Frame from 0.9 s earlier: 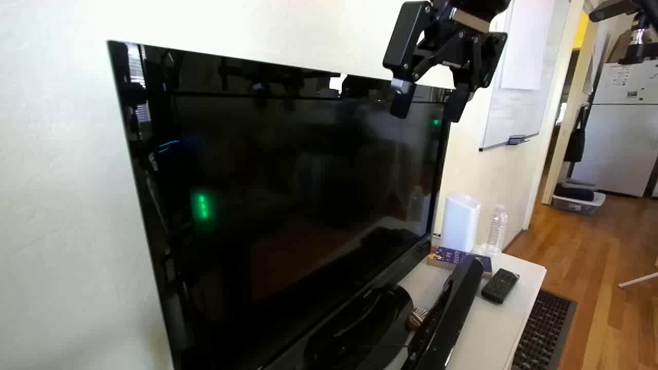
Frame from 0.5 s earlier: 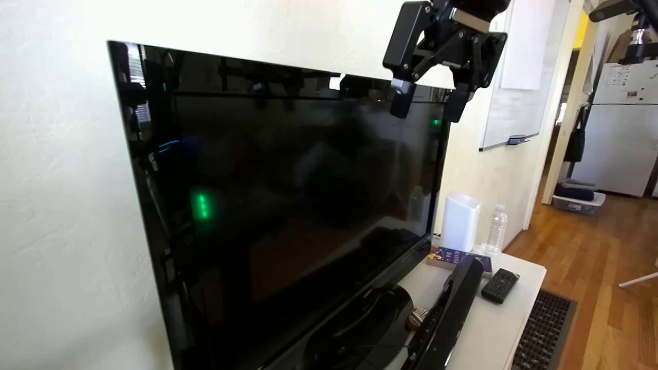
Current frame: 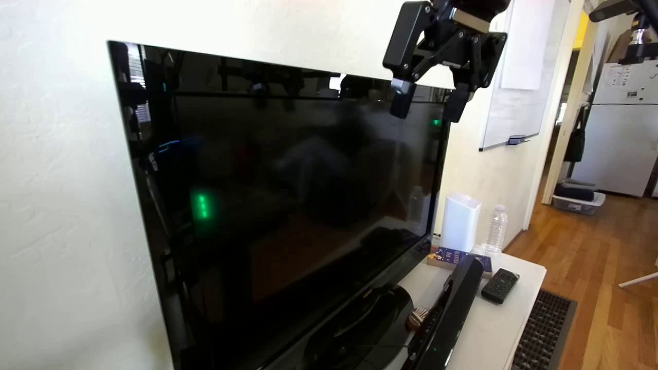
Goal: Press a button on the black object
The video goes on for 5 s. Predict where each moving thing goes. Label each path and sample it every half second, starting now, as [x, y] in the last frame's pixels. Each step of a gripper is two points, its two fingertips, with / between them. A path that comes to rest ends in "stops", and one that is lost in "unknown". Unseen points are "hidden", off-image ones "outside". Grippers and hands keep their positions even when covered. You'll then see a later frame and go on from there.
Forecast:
gripper: [448, 118]/[399, 115] [439, 142]/[398, 140] [447, 192]/[422, 193] [443, 210]/[418, 213] [438, 211]/[412, 216] [446, 244]/[424, 252] [451, 260]/[431, 270] [450, 274]/[431, 285] [434, 299]/[427, 306] [422, 316]/[422, 317] [417, 316]/[417, 316]

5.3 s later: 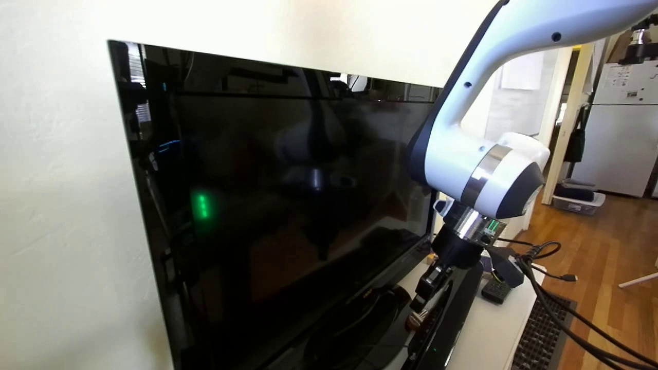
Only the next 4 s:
gripper: [416, 310]/[416, 310] [420, 316]/[419, 316] [416, 318]/[415, 318] [418, 326]/[418, 326] [420, 328]/[419, 328] [410, 314]/[410, 315] [411, 316]/[411, 316] [435, 295]/[430, 299] [449, 286]/[433, 299]

